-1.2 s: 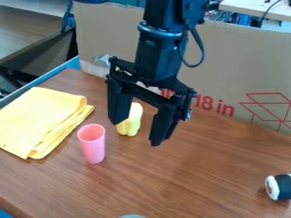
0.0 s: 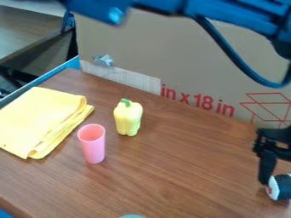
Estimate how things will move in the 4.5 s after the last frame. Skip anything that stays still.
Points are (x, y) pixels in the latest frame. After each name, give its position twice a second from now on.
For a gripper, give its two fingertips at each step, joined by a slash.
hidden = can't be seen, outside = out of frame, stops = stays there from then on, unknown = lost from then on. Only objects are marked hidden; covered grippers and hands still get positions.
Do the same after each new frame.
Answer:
toy sushi roll: (281, 187) (281, 187) (281, 187) (282, 189) (206, 175) (117, 162) (52, 177) (35, 188) (47, 192) (54, 190)
black robot gripper: (263, 183)/(289, 194) (264, 186)/(289, 197) (266, 191)/(289, 199) (268, 199)/(289, 201) (189, 181)/(218, 190) (99, 165)/(131, 181) (35, 179)/(61, 194) (19, 190)/(41, 205) (24, 188)/(48, 205) (12, 169)/(47, 193)

